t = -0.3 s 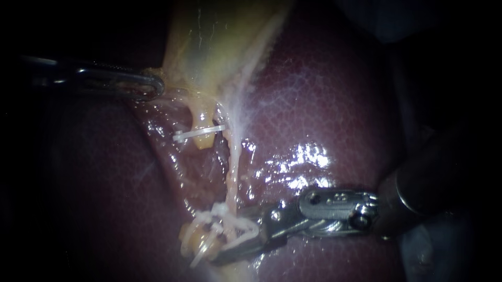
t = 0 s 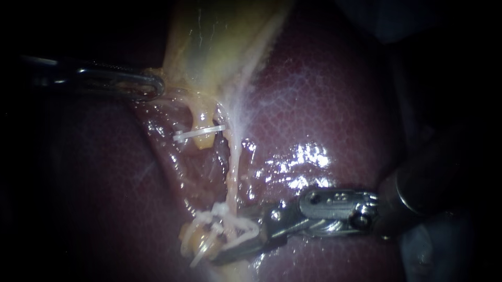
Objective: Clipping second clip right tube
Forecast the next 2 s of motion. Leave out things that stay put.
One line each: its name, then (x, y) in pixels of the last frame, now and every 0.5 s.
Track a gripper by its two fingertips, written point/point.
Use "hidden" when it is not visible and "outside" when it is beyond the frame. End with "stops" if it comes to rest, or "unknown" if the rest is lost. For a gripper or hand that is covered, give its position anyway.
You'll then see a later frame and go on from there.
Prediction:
white surgical clip: (236, 232) (249, 204) (238, 198) (235, 207) (234, 211)
right gripper: (213, 262)/(218, 213) (224, 227)/(230, 189) (214, 220)/(214, 186) (212, 225)/(211, 197) (210, 227)/(209, 204)

